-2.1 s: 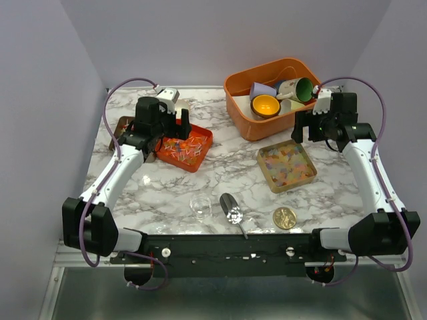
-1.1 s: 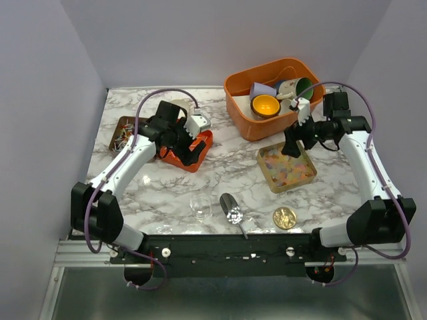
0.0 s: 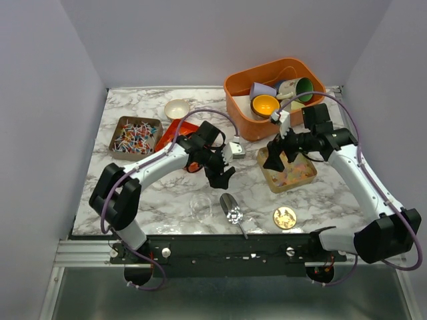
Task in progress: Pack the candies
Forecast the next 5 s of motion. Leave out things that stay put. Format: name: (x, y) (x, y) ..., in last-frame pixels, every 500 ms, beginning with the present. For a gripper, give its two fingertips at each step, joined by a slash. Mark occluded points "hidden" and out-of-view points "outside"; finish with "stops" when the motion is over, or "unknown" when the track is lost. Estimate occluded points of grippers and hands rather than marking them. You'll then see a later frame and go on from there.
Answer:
metal scoop: (232, 211) (232, 210) (235, 209) (235, 209) (230, 211) (236, 208) (233, 210) (234, 198) (240, 173) (243, 163) (244, 157)
robot's left gripper: (223, 173)/(227, 188) (227, 184)/(229, 196) (231, 186)/(231, 186) (218, 161)/(219, 165) (218, 183)/(218, 193) (228, 182)/(228, 192) (228, 192)/(228, 197) (228, 198)/(228, 198) (231, 166)/(231, 166) (234, 158)/(234, 158) (232, 154)/(232, 154)
robot's right gripper: (264, 165)/(274, 150) (269, 162)/(282, 147) (270, 161)/(282, 146) (266, 150)/(276, 135) (268, 159)/(279, 143) (269, 163)/(279, 147) (269, 167)/(280, 151) (270, 168)/(279, 152) (266, 152)/(271, 132) (256, 175)/(254, 154) (254, 168)/(254, 153)

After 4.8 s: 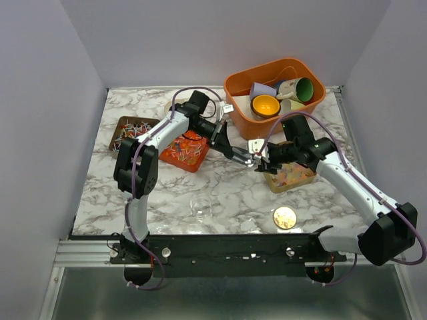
metal scoop: (244, 158) (245, 156) (245, 156) (273, 156) (300, 156) (311, 164) (306, 171) (302, 174) (288, 171) (274, 163) (265, 160)
gold tray of gummy candies: (287, 166) (287, 166) (287, 166) (287, 166) (287, 166) (288, 166) (288, 167) (288, 167) (288, 166) (284, 165) (277, 162)
robot's left gripper: (233, 155)/(233, 155) (233, 154)/(233, 154) (232, 154)/(233, 154) (216, 143)/(224, 144) (211, 144)/(219, 147) (209, 146)/(218, 150) (209, 146)/(218, 149) (209, 149)/(218, 152) (210, 151)/(218, 153) (210, 152)/(218, 154) (205, 156)/(213, 160)
robot's right gripper: (254, 170)/(253, 156) (257, 167)/(257, 153) (257, 159)/(257, 159) (295, 153)/(295, 153) (318, 147)/(318, 147) (330, 159)/(330, 159) (320, 159)/(320, 159) (316, 173)/(316, 172) (304, 176)/(304, 176) (288, 168)/(288, 168) (281, 169)/(281, 169)

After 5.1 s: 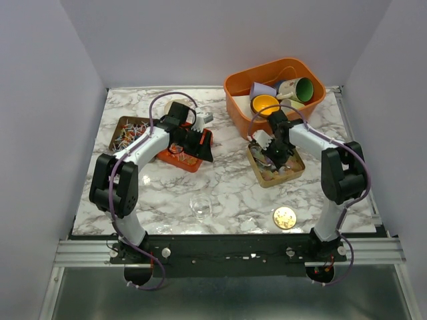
metal scoop: (263, 159) (262, 156) (255, 148) (242, 152) (224, 179) (215, 195) (210, 196) (208, 196) (222, 179) (263, 136) (273, 138)
robot's left gripper: (204, 157)/(213, 160) (204, 154)/(212, 159) (200, 141)/(209, 147) (172, 129)/(186, 132) (150, 142)/(167, 144) (139, 140)/(156, 140) (138, 140)/(156, 140) (139, 140)/(157, 140) (158, 144)/(173, 147) (189, 142)/(199, 146) (206, 151)/(209, 153)
robot's right gripper: (277, 167)/(277, 167) (278, 167)/(278, 167) (281, 161)/(281, 161) (256, 154)/(256, 154) (238, 176)/(238, 176) (238, 183)/(237, 183) (232, 176)/(232, 176) (235, 171)/(235, 171) (235, 166)/(235, 166) (288, 144)/(288, 143) (298, 151)/(298, 151)

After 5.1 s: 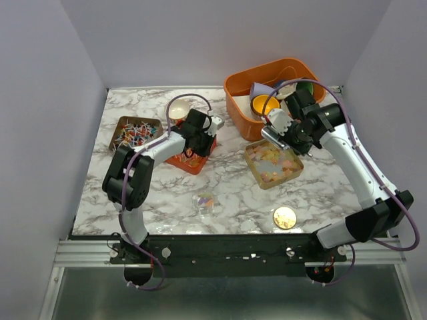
metal scoop: (274, 138) (270, 131) (268, 136) (259, 139) (245, 139) (240, 140) (240, 144) stops
red tray of lollipops: (189, 149) (211, 166) (215, 169) stops
robot's left gripper: (208, 154)/(209, 154) (220, 181)/(220, 181) (220, 179)/(223, 191) (208, 133)/(219, 140) (222, 130)/(229, 132) (227, 132)/(230, 132) (232, 136)/(232, 136) stops
robot's right gripper: (297, 151)/(298, 151) (292, 144)/(292, 144) (291, 145)/(291, 145) (282, 140)/(282, 140) (268, 145)/(268, 145) (261, 141)/(261, 141) (263, 153)/(263, 146) (261, 151)/(261, 146) stops

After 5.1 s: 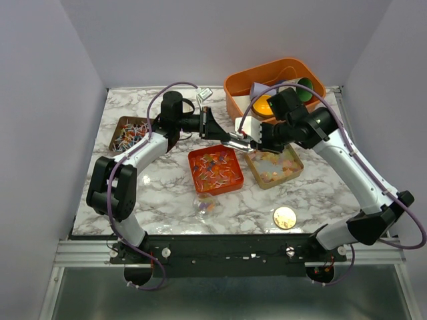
metal scoop: (240, 143) (239, 143) (238, 144) (239, 144) (238, 143) (231, 142) (220, 153) (220, 159) (218, 162) (215, 163) (223, 158)
robot's left gripper: (230, 137)/(230, 137) (230, 137)/(230, 137) (229, 137)/(229, 137) (229, 138)/(229, 138) (228, 138)/(228, 138) (168, 143)/(179, 135) (175, 181)/(175, 181) (183, 178)/(183, 178) (191, 174)/(191, 174) (195, 173)/(195, 173) (195, 172)/(195, 172)
robot's right gripper: (259, 150)/(260, 144) (260, 149)/(260, 144) (261, 152)/(261, 146) (260, 150)/(260, 145) (260, 146)/(260, 146) (253, 129)/(253, 129) (241, 123)/(241, 123) (237, 126)/(237, 126) (234, 139)/(234, 139) (227, 151)/(227, 151) (240, 135)/(240, 135)

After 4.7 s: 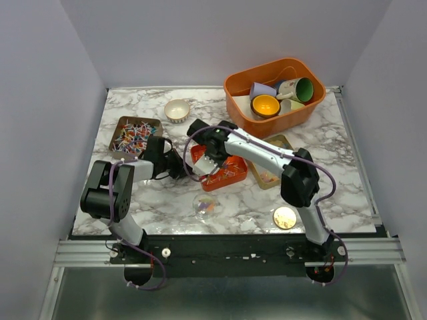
metal scoop: (215, 162) (225, 156) (217, 160) (212, 167) (215, 173) (211, 181) (210, 179) (212, 183) (213, 196) (208, 203) (204, 204)
red tray of lollipops: (219, 165) (220, 164) (223, 162) (223, 162) (223, 161) (222, 173) (221, 177) stops
robot's left gripper: (196, 171)/(196, 171) (191, 169)/(191, 169) (189, 173)/(189, 173) (193, 175)/(193, 175) (202, 172)/(202, 172) (199, 171)/(199, 171) (187, 158)/(187, 158) (170, 156)/(179, 155) (161, 154)/(173, 153) (160, 160)/(172, 158) (160, 159)/(172, 157)
robot's right gripper: (228, 146)/(228, 146) (246, 136)/(246, 136) (242, 136)/(242, 136) (232, 145)/(232, 145) (229, 157)/(229, 157) (230, 171)/(230, 171) (228, 171)/(228, 171) (236, 163)/(236, 163) (240, 169)/(240, 169) (232, 173)/(232, 173) (227, 172)/(227, 172)

